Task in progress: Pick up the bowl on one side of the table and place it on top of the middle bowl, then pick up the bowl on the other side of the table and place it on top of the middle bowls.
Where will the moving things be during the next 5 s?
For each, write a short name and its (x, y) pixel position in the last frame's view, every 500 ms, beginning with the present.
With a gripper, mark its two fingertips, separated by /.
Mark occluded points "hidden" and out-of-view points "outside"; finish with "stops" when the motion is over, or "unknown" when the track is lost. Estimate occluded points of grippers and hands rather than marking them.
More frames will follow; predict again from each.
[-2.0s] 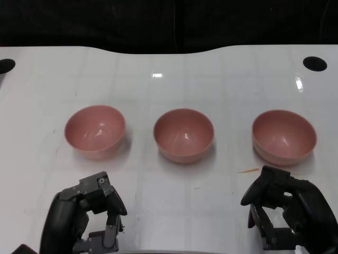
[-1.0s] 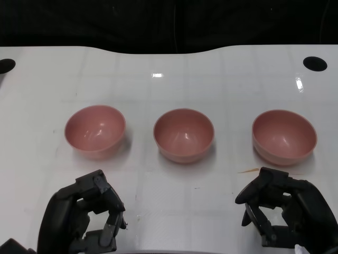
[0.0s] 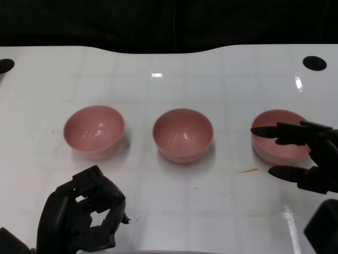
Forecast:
pink bowl: (284, 137) (284, 137) (284, 137) (284, 137) (284, 137) (285, 135) (285, 133) (239, 105) (199, 90) (185, 120) (184, 135)
right gripper: (268, 170)/(250, 130) (272, 164)/(256, 118) (273, 162)/(259, 112) (271, 166)/(258, 114) (270, 172)/(256, 122) (272, 170)/(258, 130) (275, 165)/(261, 137) (235, 141)/(227, 118) (201, 128)/(196, 108) (192, 154)/(182, 133) (194, 164)/(176, 137)

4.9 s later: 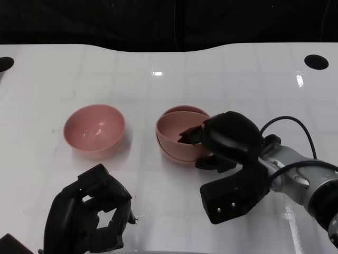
pink bowl: (185, 136) (179, 132) (179, 131) (179, 129) stops
pink bowl: (95, 132) (95, 132) (95, 132) (95, 132) (95, 132) (95, 132) (95, 132) (95, 132) (95, 132) (91, 132) (88, 136)
left gripper: (127, 200)/(131, 199) (129, 199)/(133, 198) (127, 198)/(131, 197) (126, 197)/(129, 196) (124, 196)/(128, 194) (115, 184)/(119, 180) (108, 173)/(115, 151) (111, 160)/(116, 114) (107, 157)/(112, 112) (100, 164)/(109, 131) (107, 164)/(112, 140)
right gripper: (195, 165)/(178, 140) (190, 160)/(167, 123) (195, 168)/(172, 126) (199, 175)/(176, 129) (203, 183)/(181, 132) (222, 209)/(202, 176) (244, 218)/(226, 211) (259, 212)/(243, 218) (262, 209)/(247, 216) (261, 211)/(245, 218) (260, 212)/(245, 218)

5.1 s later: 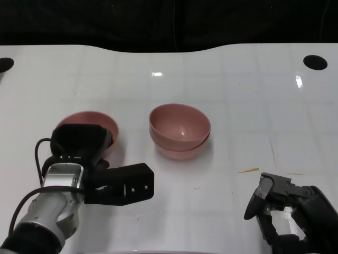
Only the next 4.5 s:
pink bowl: (87, 137) (102, 95) (137, 71) (173, 87) (176, 115) (179, 124) stops
left gripper: (109, 164)/(112, 141) (123, 128)/(126, 106) (153, 111)/(152, 88) (182, 127)/(182, 104) (180, 150)/(187, 124) (178, 157)/(196, 117) (182, 156)/(200, 99) (167, 171)/(180, 105) (137, 187)/(146, 153) (112, 209)/(124, 206)
right gripper: (260, 212)/(245, 219) (260, 212)/(244, 218) (258, 212)/(242, 218) (255, 213)/(240, 220) (254, 214)/(239, 221) (253, 214)/(239, 222) (253, 215)/(239, 222) (253, 217)/(239, 224) stops

